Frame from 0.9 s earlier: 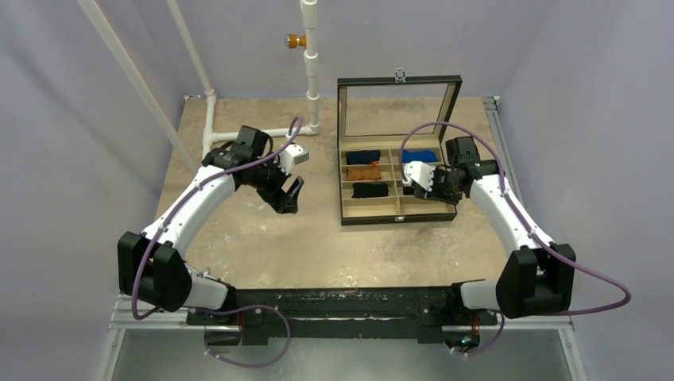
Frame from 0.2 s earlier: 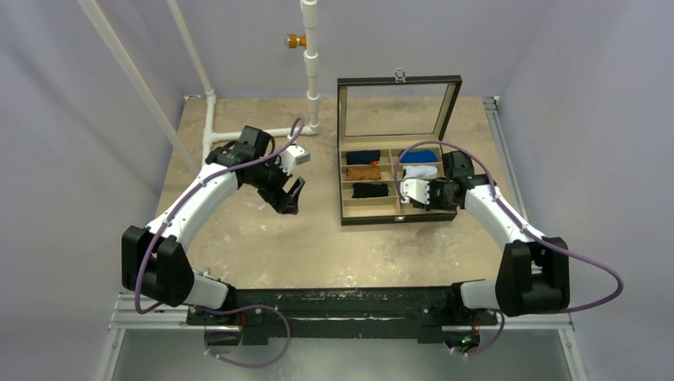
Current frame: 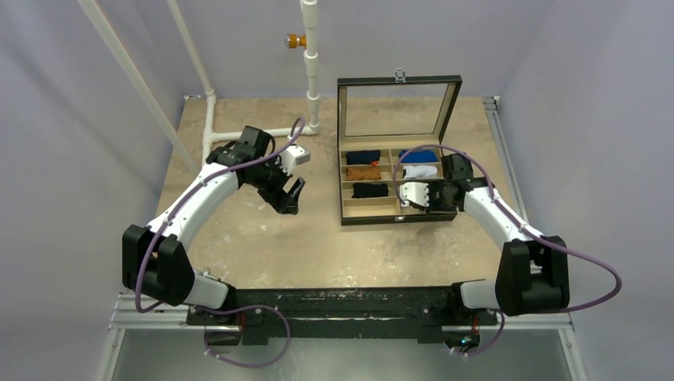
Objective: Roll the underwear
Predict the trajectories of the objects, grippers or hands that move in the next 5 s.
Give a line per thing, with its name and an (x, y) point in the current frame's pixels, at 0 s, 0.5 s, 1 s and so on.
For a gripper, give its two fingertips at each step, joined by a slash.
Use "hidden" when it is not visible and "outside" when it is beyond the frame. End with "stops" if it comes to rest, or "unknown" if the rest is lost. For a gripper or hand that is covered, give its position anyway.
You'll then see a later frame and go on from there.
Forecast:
robot's left gripper: (283, 196)/(297, 212) (283, 197)/(297, 212) (282, 197)/(297, 212) (282, 197)/(297, 212) (282, 197)/(297, 212) (282, 197)/(297, 212) (282, 197)/(297, 212) (282, 196)/(296, 212) (280, 194)/(295, 210) (267, 187)/(285, 203) (236, 169)/(265, 182)
robot's right gripper: (437, 204)/(437, 199) (437, 209)/(437, 204) (435, 211)/(434, 207) (435, 213)/(433, 202) (436, 214)/(434, 200) (437, 214)/(435, 199) (438, 209)/(437, 194) (437, 204)/(436, 194) (435, 210)/(435, 203) (433, 194)/(437, 179) (430, 179)/(452, 156)

